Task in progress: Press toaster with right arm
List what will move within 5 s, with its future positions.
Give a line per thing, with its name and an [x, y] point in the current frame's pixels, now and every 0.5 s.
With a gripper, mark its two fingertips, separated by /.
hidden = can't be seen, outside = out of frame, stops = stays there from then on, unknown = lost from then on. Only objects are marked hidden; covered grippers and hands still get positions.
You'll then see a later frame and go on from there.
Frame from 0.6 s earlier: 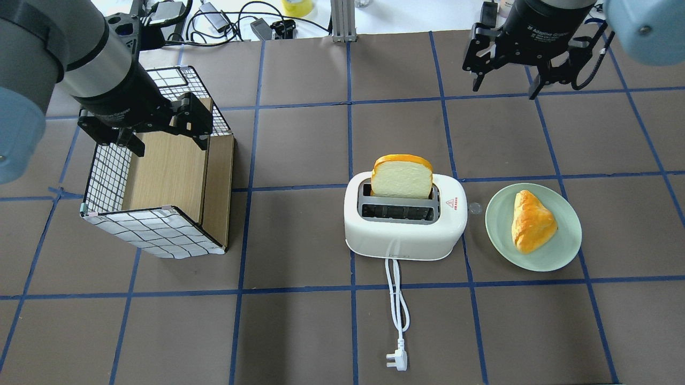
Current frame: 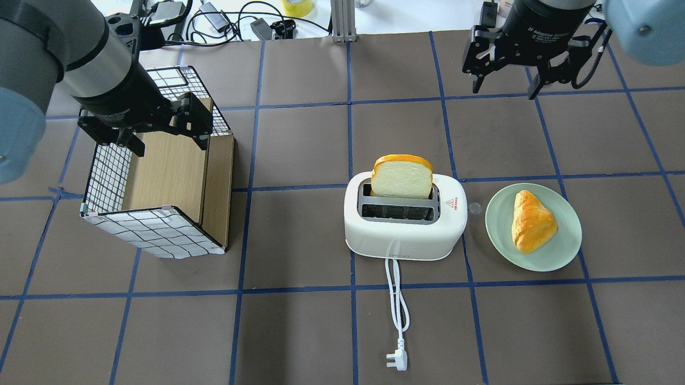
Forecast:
slice of bread: [402, 181] [402, 181] [402, 181] [402, 181] [402, 181] [402, 181] [402, 181] [402, 183] [401, 186] [401, 191] [400, 196]
robot's right gripper: [478, 93]/[527, 99] [483, 116]/[505, 119] [492, 144]/[492, 144] [494, 174]/[494, 174] [483, 201]/[483, 201] [483, 207]/[483, 208] [479, 206]/[479, 206] [477, 207]/[477, 207] [476, 208]/[476, 208] [473, 212]/[473, 212] [471, 214]/[471, 214]

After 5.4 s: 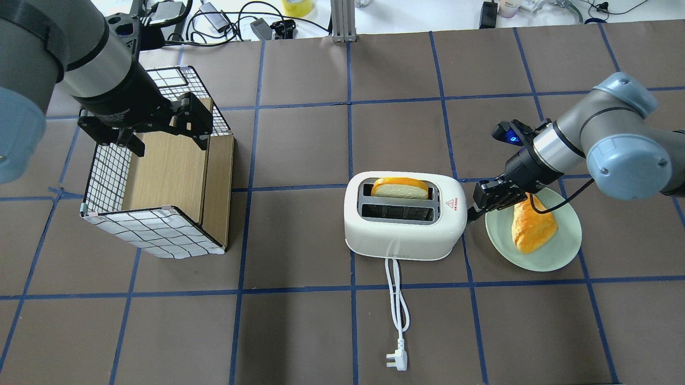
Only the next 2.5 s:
slice of bread: [400, 200] [400, 200] [402, 187] stops
robot's right gripper: [470, 217]/[470, 217] [470, 217]/[470, 217] [482, 200]/[482, 200] [513, 144]/[521, 146] [492, 98]/[529, 102] [466, 82]/[517, 89]

